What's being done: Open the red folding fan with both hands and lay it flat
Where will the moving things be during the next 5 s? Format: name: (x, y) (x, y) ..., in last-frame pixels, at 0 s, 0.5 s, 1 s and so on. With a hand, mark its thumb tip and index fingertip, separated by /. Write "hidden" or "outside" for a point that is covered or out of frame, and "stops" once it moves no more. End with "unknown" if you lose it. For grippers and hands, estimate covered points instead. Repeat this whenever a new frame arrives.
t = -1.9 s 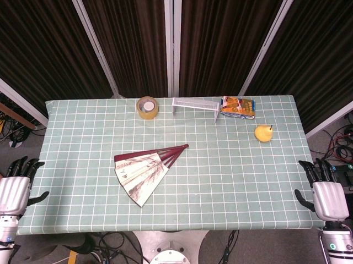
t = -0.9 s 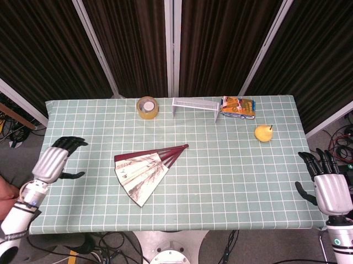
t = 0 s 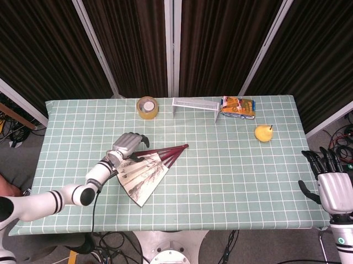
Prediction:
red folding fan: (146, 172) (146, 172) (146, 172) (146, 173) (147, 173) (147, 173) (147, 174) (147, 175) (147, 176) (142, 175) (138, 164)
left robot hand: (144, 158)/(148, 147) (147, 159)/(149, 150) (152, 155)/(149, 149) (156, 155)/(150, 150) (159, 154)/(152, 148) (160, 155)/(154, 147) (161, 159)/(156, 150) (158, 162)/(155, 153) (158, 162)/(155, 154) (153, 162)/(153, 152) (148, 152)/(147, 144)
right robot hand: (299, 180)/(302, 151) (302, 182)/(304, 152) (304, 183)/(307, 154) (306, 183)/(310, 154) (308, 183)/(312, 155) (310, 184)/(315, 156) (311, 185)/(316, 156) (312, 185)/(317, 156) (312, 184)/(317, 156) (312, 184)/(318, 155) (290, 184)/(290, 156)

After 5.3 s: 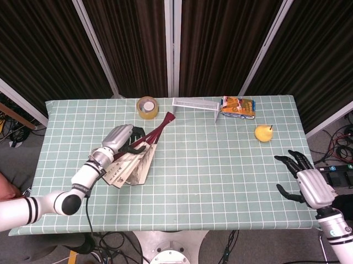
red folding fan: (136, 157) (145, 152) (153, 156) (154, 157) (155, 155) (163, 148) (163, 146) (168, 140) (171, 141) (172, 148) (181, 156)
left robot hand: (145, 147)/(143, 139) (147, 147)/(146, 140) (150, 153)/(150, 145) (150, 155)/(149, 147) (145, 156)/(144, 149) (140, 158)/(140, 153) (135, 157)/(137, 151) (133, 157)/(134, 149) (133, 161)/(136, 149) (132, 166)/(139, 151) (134, 175)/(146, 154)
right robot hand: (277, 185)/(274, 157) (239, 184)/(232, 162) (207, 168)/(204, 141) (186, 159)/(186, 138) (184, 150)/(184, 139) (195, 141)/(192, 136) (202, 141)/(197, 135) (208, 145)/(202, 136) (213, 154)/(207, 145) (217, 163)/(211, 154) (223, 170)/(217, 161)

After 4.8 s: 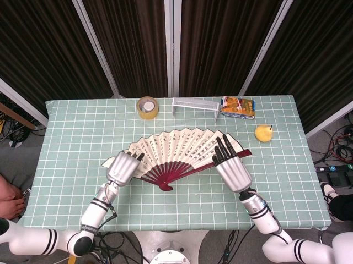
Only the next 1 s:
red folding fan: (176, 155) (188, 158) (185, 164)
left robot hand: (134, 169)/(143, 154) (134, 184)/(151, 154) (132, 175)/(142, 141)
right robot hand: (220, 166)/(213, 157) (227, 176)/(222, 166) (237, 191)/(225, 160)

